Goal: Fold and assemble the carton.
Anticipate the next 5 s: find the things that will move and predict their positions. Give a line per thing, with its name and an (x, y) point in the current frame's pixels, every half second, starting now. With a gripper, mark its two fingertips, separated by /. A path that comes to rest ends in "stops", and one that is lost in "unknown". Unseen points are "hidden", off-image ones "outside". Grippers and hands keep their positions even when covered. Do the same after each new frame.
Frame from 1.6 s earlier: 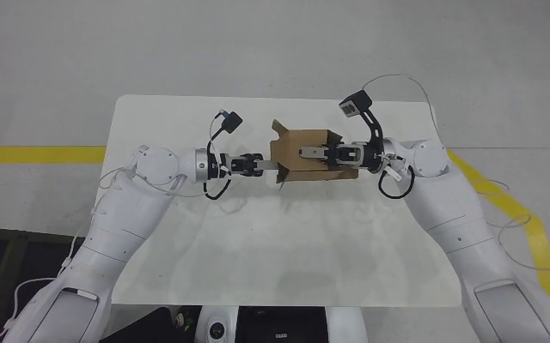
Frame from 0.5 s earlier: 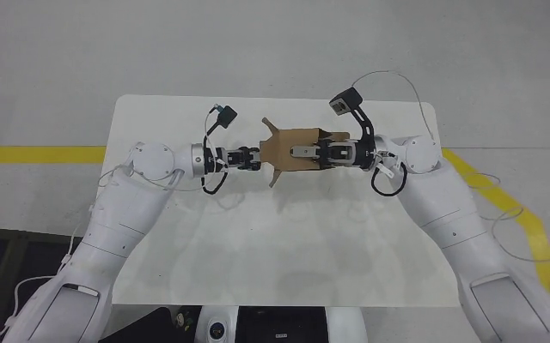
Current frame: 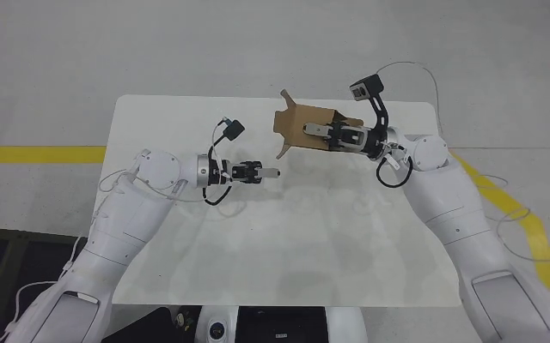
brown cardboard carton: (313, 128) (306, 137) (300, 146) (294, 153) (296, 155) (299, 168) (301, 167) (301, 160) (300, 165) (296, 165) (293, 163)
robot's left gripper: (261, 173)/(277, 172) (261, 165)/(276, 162) (259, 163)/(272, 159) (262, 166)/(275, 163) (263, 168)/(276, 166) (247, 159)/(261, 153) (250, 158)/(263, 152) (253, 163)/(266, 158) (250, 154)/(259, 147) (252, 160)/(264, 153) (258, 164)/(271, 158)
robot's right gripper: (304, 128)/(303, 128) (293, 142)/(293, 142) (287, 153)/(287, 153) (284, 155)/(284, 155) (284, 156)/(284, 156) (294, 170)/(294, 170) (289, 173)/(289, 173) (289, 161)/(288, 161) (290, 168)/(290, 168) (287, 167)/(287, 167) (284, 167)/(284, 168)

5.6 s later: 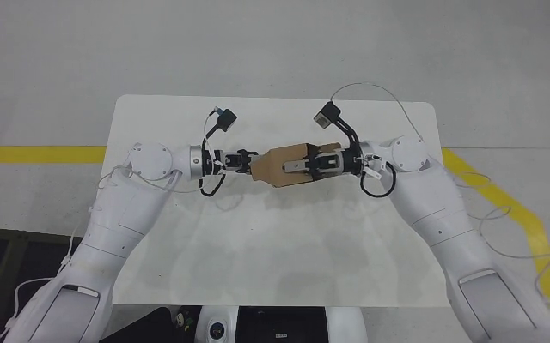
brown cardboard carton: (293, 165) (309, 147) (308, 150) (306, 152) (305, 152) (302, 154) (299, 155) (297, 155) (302, 155) (299, 158) (297, 162)
robot's right gripper: (283, 168)/(283, 168) (298, 149)/(298, 149) (302, 149)/(302, 149) (294, 154)/(294, 154) (290, 154)/(290, 154) (282, 157)/(282, 157) (278, 158)/(278, 158) (277, 159)/(277, 159) (281, 157)/(281, 157) (278, 160)/(278, 160) (276, 161)/(276, 161)

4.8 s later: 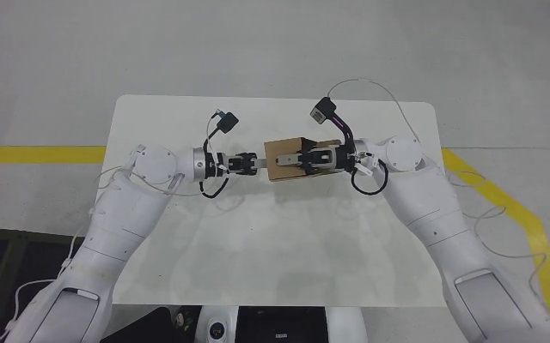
brown cardboard carton: (297, 159) (297, 167) (297, 174) (297, 181) (296, 186) (292, 185) (288, 184) (286, 184) stops
robot's left gripper: (256, 164)/(274, 162) (257, 163)/(273, 161) (238, 152)/(256, 156) (228, 157)/(251, 176) (228, 161)/(255, 188) (220, 143)/(248, 176) (220, 144)/(238, 188) (243, 150)/(257, 200) (256, 151)/(268, 200) (260, 153)/(271, 202) (260, 157)/(271, 207)
robot's right gripper: (276, 161)/(276, 161) (277, 162)/(277, 162) (279, 172)/(279, 172) (281, 172)/(286, 184) (292, 171)/(295, 188) (280, 166)/(282, 183) (275, 167)/(278, 182) (275, 168)/(278, 184) (272, 166)/(274, 186) (267, 164)/(269, 183) (263, 166)/(264, 186)

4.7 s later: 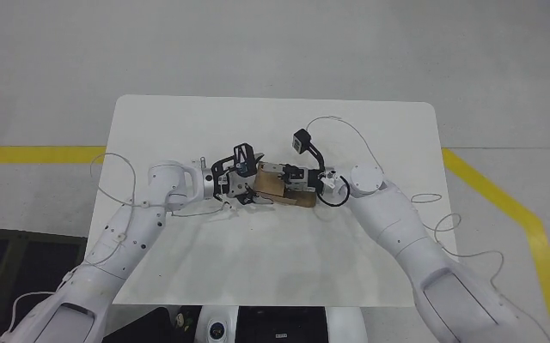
robot's right gripper: (264, 166)/(266, 186) (263, 165)/(263, 186) (272, 163)/(273, 183) (292, 164)/(296, 182) (302, 179)/(310, 185) (302, 191)/(302, 191) (294, 200)/(295, 200) (302, 194)/(302, 194) (299, 201)/(299, 201) (293, 192)/(293, 192) (283, 188)/(284, 188)

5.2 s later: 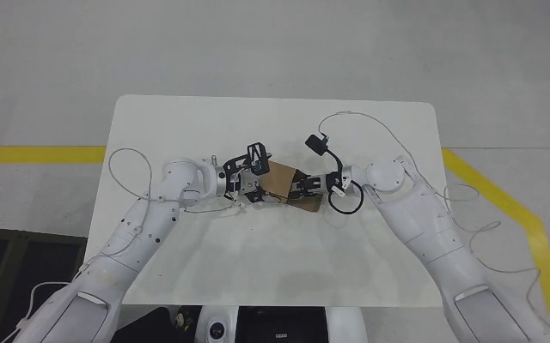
robot's right gripper: (285, 189)/(285, 189) (310, 183)/(310, 183) (302, 182)/(303, 182) (294, 188)/(294, 188) (284, 188)/(284, 188) (276, 187)/(277, 187) (280, 186)/(281, 186) (309, 180)/(310, 180) (325, 192)/(329, 193) (317, 191)/(323, 193) (304, 189)/(309, 191)

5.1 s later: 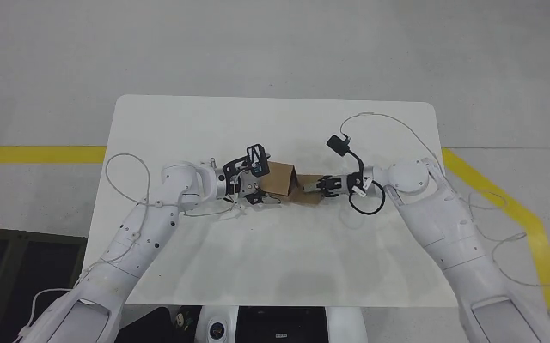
robot's right gripper: (302, 188)/(308, 190) (294, 185)/(304, 188) (286, 180)/(299, 185) (287, 179)/(294, 184) (288, 183)/(292, 186) (292, 185)/(297, 188) (293, 186)/(297, 190) stops

